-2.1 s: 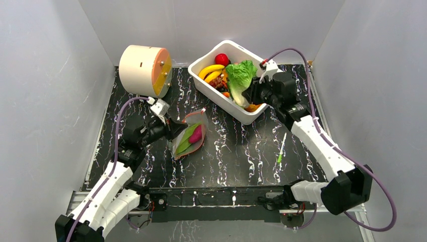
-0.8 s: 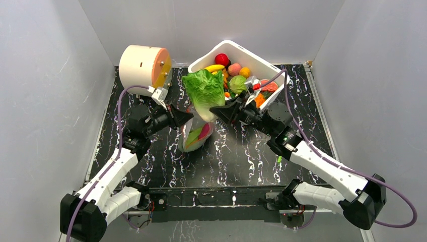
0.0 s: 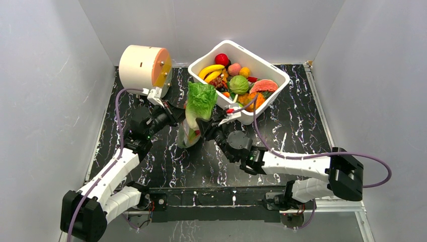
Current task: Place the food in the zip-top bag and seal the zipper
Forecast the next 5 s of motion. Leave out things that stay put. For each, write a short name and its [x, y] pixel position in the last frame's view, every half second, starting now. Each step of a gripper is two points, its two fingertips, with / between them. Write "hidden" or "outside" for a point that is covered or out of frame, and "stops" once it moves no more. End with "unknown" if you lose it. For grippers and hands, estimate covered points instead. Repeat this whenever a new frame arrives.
green lettuce head: [199, 104] [203, 111] [201, 114] [200, 119] [206, 134] [219, 159] [226, 175] [226, 179] [225, 175] [220, 160] [212, 149]
clear zip-top bag with orange zipper: [189, 128] [188, 127] [187, 127] [188, 129] [189, 130] [189, 129] [185, 128] [176, 126] [173, 125] [184, 124] [187, 128]
purple sweet potato: [197, 130] hidden hidden hidden hidden hidden [192, 130] [183, 128] [179, 127] [190, 129] [194, 131]
long green vegetable: [189, 136] [187, 135] [185, 135] [183, 135] [182, 134] [183, 134] [181, 135] [175, 132] [172, 131] [182, 130] [184, 129]
robot's left gripper: [190, 110]/[190, 110] [191, 110]/[191, 110] [190, 111]/[190, 111] [190, 114]/[190, 114] [191, 116]/[191, 116] [187, 119]/[187, 119] [178, 115]/[178, 115] [167, 110]/[167, 110] [169, 111]/[169, 111] [185, 107]/[185, 107] [186, 120]/[187, 120]
robot's right gripper: [198, 118]/[200, 117] [198, 127]/[204, 126] [192, 135]/[204, 130] [194, 130]/[210, 123] [199, 125]/[217, 117] [217, 158]/[225, 142] [218, 177]/[218, 158] [219, 187]/[220, 167] [217, 170]/[218, 166] [217, 151]/[218, 149] [200, 143]/[202, 143]

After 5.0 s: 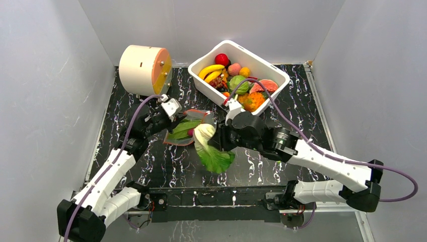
green lettuce head: [213, 149] [199, 152] [200, 152] [198, 153] [195, 154] [192, 151] [194, 140] [192, 134] [193, 145] [193, 149] [191, 148]
clear zip-top bag with orange zipper: [187, 128] [188, 133] [188, 135] [190, 137] [191, 140] [191, 140] [194, 129] [191, 126] [188, 138] [184, 143] [183, 141]
long green vegetable: [184, 129] [185, 133] [185, 134] hidden hidden hidden [206, 113] [199, 107] [181, 121] [181, 126] [182, 124]
robot's left gripper: [187, 115]/[187, 115] [184, 126]/[184, 126] [183, 132]/[183, 132] [187, 132]/[187, 132] [188, 135]/[188, 135] [189, 139]/[189, 139] stops
robot's right gripper: [209, 143]/[211, 142] [197, 149]/[199, 149] [202, 145]/[204, 145] [195, 152]/[197, 153] [196, 144]/[198, 145] [194, 141]/[196, 142] [198, 132]/[199, 134] [194, 125]/[197, 128] [195, 137]/[207, 140] [193, 149]/[206, 151] [194, 146]/[196, 147]

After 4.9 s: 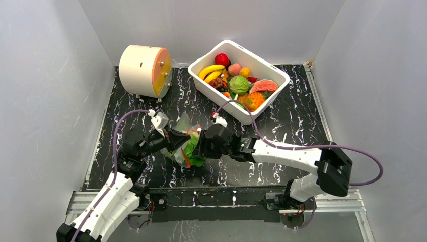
green lettuce head: [191, 148] [190, 146] [193, 144] [193, 146] [193, 146] [193, 142] [191, 133] [189, 136] [188, 139] [193, 142] [195, 143]
clear zip-top bag with orange zipper: [183, 142] [184, 141] [189, 143] [189, 144] [187, 143] [192, 139] [190, 129] [189, 133] [187, 137] [191, 139] [192, 140]
long green vegetable: [181, 125] [181, 127] [175, 151] [174, 153] [172, 153] [171, 152] hidden hidden hidden [178, 144] [178, 144]
robot's left gripper: [190, 136]/[190, 136] [191, 136]/[191, 136] [187, 129]/[187, 129] [187, 127]/[187, 127] [188, 131]/[188, 131] [188, 132]/[188, 132] [187, 123]/[187, 123] [186, 119]/[186, 119] [178, 119]/[178, 119] [184, 130]/[184, 130] [191, 125]/[191, 125]
robot's right gripper: [194, 154]/[201, 154] [191, 141]/[193, 141] [194, 137]/[204, 136] [213, 138]/[218, 138] [201, 136]/[206, 134] [203, 138]/[203, 138] [205, 118]/[205, 118] [205, 116]/[205, 116] [197, 121]/[197, 121] [202, 124]/[203, 124] [208, 129]/[212, 129]

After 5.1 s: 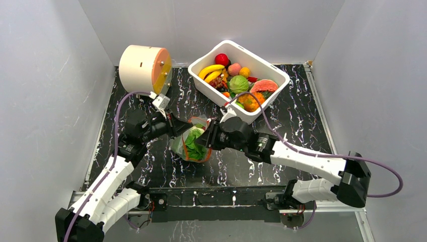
green lettuce head: [195, 143] [189, 138] [186, 138] [187, 141] [187, 144] stops
clear zip-top bag with orange zipper: [191, 140] [185, 135] [183, 134] [184, 137] stops
long green vegetable: [178, 144] [180, 125] [181, 117] stops
robot's left gripper: [192, 124]/[192, 124] [187, 127]/[187, 127] [186, 130]/[186, 130] [189, 134]/[189, 134] [189, 138]/[189, 138] [188, 138]/[188, 138] [187, 137]/[187, 137] stops
robot's right gripper: [196, 142]/[199, 142] [187, 145]/[189, 145] [187, 145]/[194, 143] [201, 121]/[211, 118] [228, 92]/[238, 90] [243, 88]/[256, 88] [243, 97]/[260, 95] [246, 97]/[261, 96] [248, 94]/[260, 93] [254, 88]/[258, 88] [249, 87]/[262, 87]

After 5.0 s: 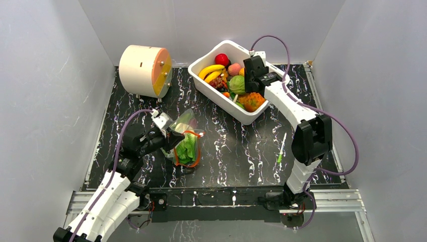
orange toy pineapple: [254, 102] [254, 102] [253, 102] [253, 102] [252, 97] [249, 95] [245, 93] [246, 95] [253, 99] stops
robot's left gripper: [185, 136]/[185, 136] [184, 136]/[184, 136] [184, 136]/[184, 136] [184, 136]/[184, 136] [184, 136]/[184, 136] [186, 135]/[186, 135] [186, 126]/[186, 126] [184, 124]/[184, 124] [184, 129]/[184, 129] stops
robot's right gripper: [251, 87]/[260, 86] [247, 94]/[262, 95] [248, 96]/[262, 97] [248, 95]/[260, 96] [247, 85]/[259, 86] [243, 83]/[255, 84] [240, 84]/[251, 85] [243, 83]/[255, 83] [247, 92]/[259, 92] [229, 66]/[241, 65] [217, 68]/[228, 71]

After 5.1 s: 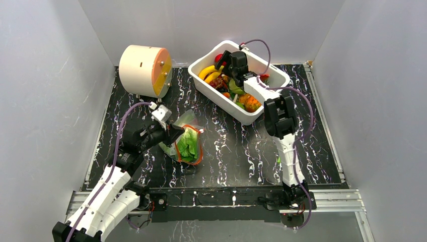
long green vegetable: [178, 126] [178, 126] [178, 126] [178, 126] [178, 126] [179, 127] [179, 132] [177, 139] stops
yellow banana: [210, 70] [210, 70] [210, 70] [209, 70] [208, 70] [210, 70] [214, 71] [221, 74] [217, 91] [204, 116] [195, 127]
robot's left gripper: [184, 130]/[184, 130] [184, 129]/[184, 129] [184, 128]/[184, 128] [184, 128]/[184, 128] [183, 129]/[183, 129] [184, 128]/[184, 128] [186, 125]/[186, 125] [186, 123]/[186, 123] stops
robot's right gripper: [216, 64]/[226, 69] [215, 58]/[223, 66] [215, 62]/[223, 69] [216, 65]/[218, 68] [214, 64]/[217, 67] [216, 63]/[218, 65] [223, 58]/[226, 60] [228, 65]/[231, 65] [227, 88]/[229, 86] [205, 118]/[205, 114] [196, 125]/[197, 120]

